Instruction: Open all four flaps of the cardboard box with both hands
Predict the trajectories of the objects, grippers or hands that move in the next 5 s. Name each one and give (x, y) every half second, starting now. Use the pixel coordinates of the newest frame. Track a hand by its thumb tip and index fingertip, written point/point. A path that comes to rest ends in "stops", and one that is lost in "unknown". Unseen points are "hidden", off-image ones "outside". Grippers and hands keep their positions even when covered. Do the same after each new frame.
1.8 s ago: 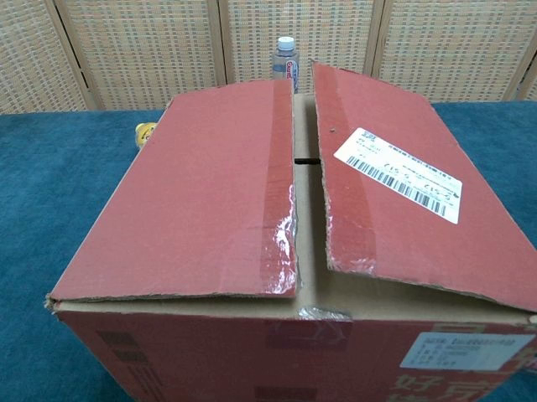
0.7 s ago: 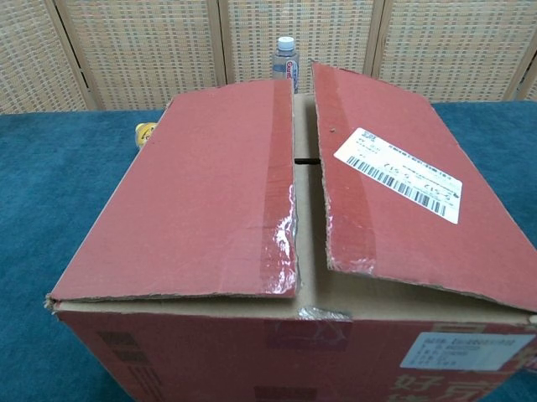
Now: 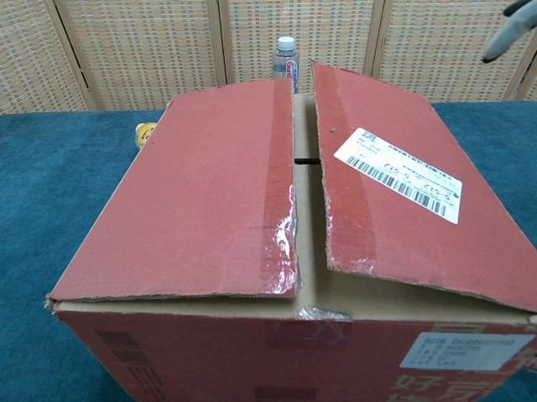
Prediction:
right robot hand: (535, 4)/(486, 58) (435, 0)/(345, 61) (364, 28)/(297, 99) (354, 56)/(296, 120) (359, 64)/(314, 129) (376, 50)/(339, 119) (420, 18)/(381, 70) (472, 0)/(429, 19) outside outside outside

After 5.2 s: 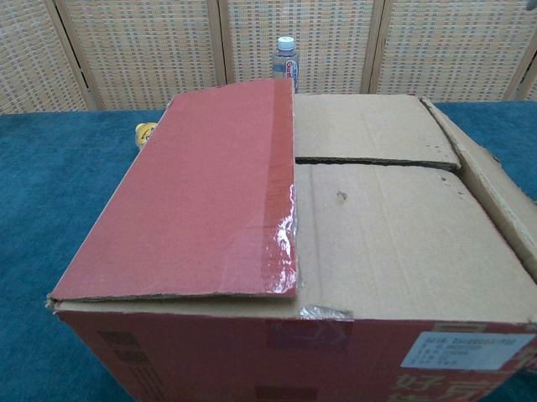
left robot hand: outside (0, 105)/(68, 83) (108, 82)/(183, 94) (222, 62)/(289, 114) (296, 92)/(339, 154) (295, 97)/(309, 165) (270, 57)/(282, 130) (228, 10)/(245, 73) (161, 0)/(184, 31) (70, 0)/(100, 9) (0, 3)/(18, 28)

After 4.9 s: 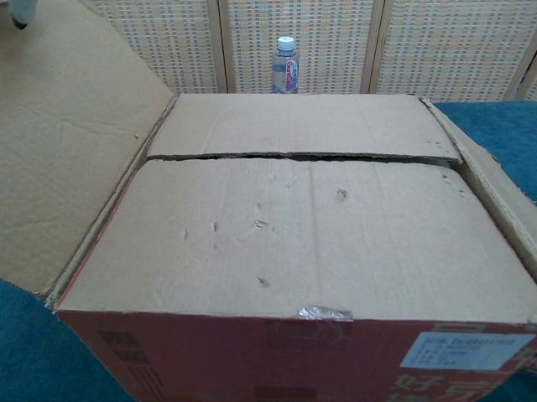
left robot hand: (0, 0)/(22, 21) (0, 16)/(3, 56) (34, 64)/(82, 40) (104, 124)/(150, 53) (155, 144)/(204, 62) (181, 165)/(231, 82) (196, 164)/(236, 84) (198, 129)/(228, 42) (189, 52)/(216, 6) (196, 22)/(224, 0) (188, 22)/(216, 0)

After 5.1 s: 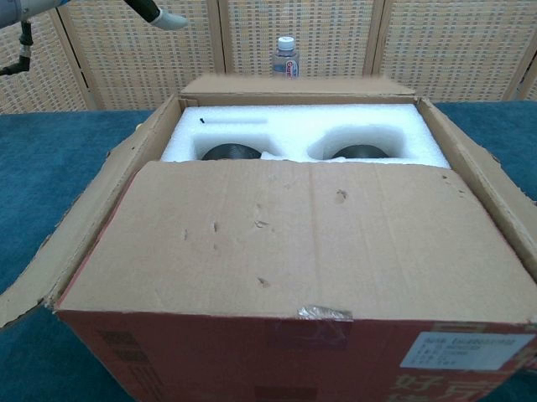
left robot hand: (185, 23)/(214, 0) (187, 18)/(190, 33) (188, 61)/(194, 102) (197, 116)/(203, 149) (199, 147)/(203, 168) (194, 111)/(199, 151) (178, 89)/(202, 97) (132, 59)/(177, 55) (0, 92)/(17, 64) (0, 106)/(8, 90) (0, 92)/(40, 98)

